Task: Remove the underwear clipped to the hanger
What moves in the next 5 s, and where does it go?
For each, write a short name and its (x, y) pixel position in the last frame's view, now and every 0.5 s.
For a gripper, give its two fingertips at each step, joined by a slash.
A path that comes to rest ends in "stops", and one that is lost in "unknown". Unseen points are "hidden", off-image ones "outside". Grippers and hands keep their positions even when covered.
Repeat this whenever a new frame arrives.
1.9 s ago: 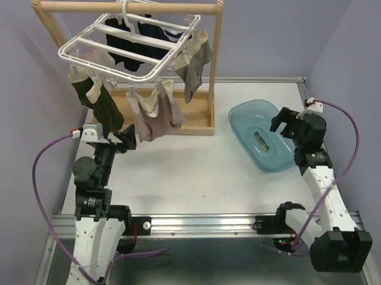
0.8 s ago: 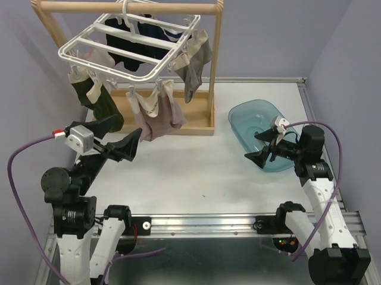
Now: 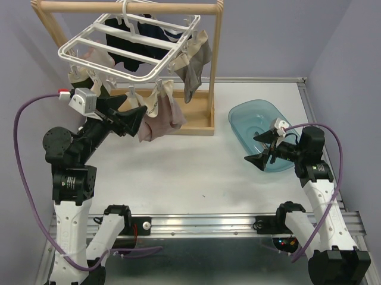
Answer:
pink underwear with cream waistband: (157, 114) (157, 114) (157, 114) (157, 114) (157, 114) (163, 115) (173, 116) (171, 115) (170, 114) (172, 112) (173, 111)
robot's left gripper: (127, 95)/(146, 105) (122, 91)/(141, 99) (125, 87)/(140, 95) (129, 85)/(140, 92) (130, 82)/(139, 89) (134, 84)/(135, 85) (129, 84)/(137, 89) (116, 97)/(135, 107) (122, 118)/(140, 126) (127, 123)/(143, 130) (129, 129)/(145, 136)
robot's right gripper: (244, 156)/(253, 138) (244, 158)/(252, 139) (243, 159)/(251, 140) (243, 161)/(251, 141) (243, 161)/(251, 141) (243, 161)/(250, 142) (243, 161)/(250, 142) (243, 164)/(248, 143) (226, 128)/(224, 103) (193, 115)/(196, 91) (178, 101)/(193, 85)

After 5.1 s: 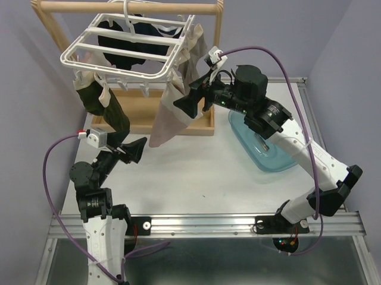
pink underwear with cream waistband: (173, 111) (173, 113) (173, 114) (176, 114) (179, 110) (179, 110) (178, 110) (179, 110) (181, 110) (178, 112) (177, 112)
robot's left gripper: (129, 129)/(145, 136) (129, 130)/(145, 136) (129, 130)/(145, 136) (129, 130)/(145, 136) (129, 130)/(145, 136) (129, 130)/(146, 137) (130, 126)/(146, 134) (139, 110)/(153, 122) (164, 90)/(182, 103) (160, 78)/(181, 86) (161, 75)/(183, 80)
robot's right gripper: (174, 99)/(190, 83) (161, 86)/(184, 74) (161, 75)/(183, 65) (167, 69)/(176, 65) (169, 68)/(173, 66) (166, 74)/(176, 67) (168, 85)/(189, 64) (214, 97)/(233, 78) (214, 145)/(224, 126) (213, 148)/(221, 128) (213, 148)/(221, 129)

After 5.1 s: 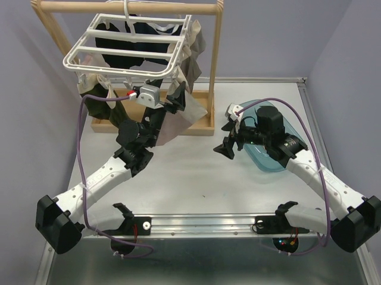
pink underwear with cream waistband: (177, 112) (177, 114) (177, 122) (176, 136) (178, 143) (179, 147) (179, 147) (179, 147) (180, 147) (226, 136) (247, 131)
robot's left gripper: (162, 75)/(183, 80) (163, 74)/(184, 78) (162, 67)/(181, 69) (167, 67)/(174, 67) (151, 69)/(174, 72) (153, 89)/(176, 96) (144, 111)/(165, 120) (125, 136)/(147, 141) stops
robot's right gripper: (213, 148)/(221, 129) (213, 148)/(221, 129) (213, 149)/(221, 129) (213, 149)/(221, 129) (213, 151)/(220, 131) (214, 162)/(217, 140) (207, 171)/(207, 150) (179, 162)/(185, 144) (183, 151)/(183, 151) (223, 121)/(223, 121) (257, 105)/(257, 105)

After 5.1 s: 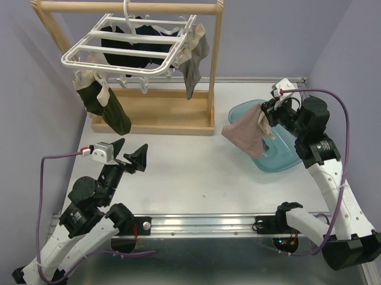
pink underwear with cream waistband: (250, 130) (256, 129) (260, 135) (259, 141) stops
robot's left gripper: (125, 138)/(146, 143) (125, 138)/(147, 144) (124, 139)/(146, 144) (124, 139)/(146, 144) (113, 135)/(135, 135) (93, 111)/(117, 106) (93, 92)/(120, 85) (84, 85)/(107, 79) (95, 80)/(115, 75) (93, 71)/(109, 68) (98, 67)/(103, 66)
robot's right gripper: (260, 103)/(260, 103) (273, 102)/(273, 102) (263, 113)/(285, 103) (241, 132)/(254, 115) (237, 140)/(246, 121) (237, 141)/(246, 122) stops

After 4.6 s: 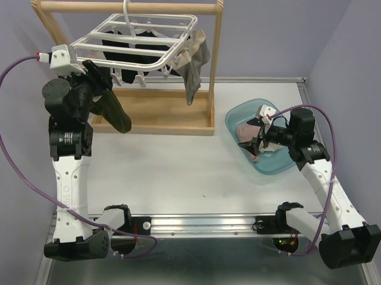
dark green underwear with cream waistband: (104, 102) (97, 109) (99, 106) (102, 103) (100, 108) (102, 107) (102, 109) (100, 109) (100, 106) (106, 105) (119, 109)
robot's left gripper: (94, 70)/(108, 67) (98, 67)/(104, 66) (93, 71)/(108, 68) (93, 79)/(113, 77) (91, 93)/(112, 90) (94, 109)/(115, 104) (90, 115)/(109, 106) (83, 119)/(100, 108) (83, 110)/(98, 104) (105, 107)/(105, 107) (129, 117)/(129, 117)

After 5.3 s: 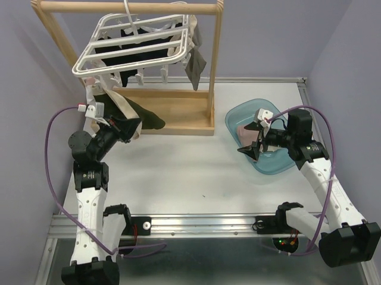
dark green underwear with cream waistband: (127, 111) (154, 112) (168, 109) (169, 107) (170, 107) (169, 107) (169, 109) stops
white clip hanger: (134, 45) (140, 43) (143, 42) (141, 42) stops
robot's left gripper: (139, 118)/(139, 118) (162, 118)/(162, 118) (178, 115)/(178, 115) (183, 110)/(183, 110) (183, 107)/(183, 107) (182, 107)/(182, 107) (171, 111)/(180, 113) (156, 127)/(169, 134) (131, 106)/(151, 115) (131, 95)/(153, 101) (123, 86)/(143, 90)
robot's right gripper: (237, 148)/(244, 128) (236, 152)/(240, 130) (226, 162)/(225, 139) (189, 144)/(194, 123) (174, 131)/(186, 116) (186, 112)/(186, 112) (200, 109)/(200, 109) (200, 111)/(200, 111) stops

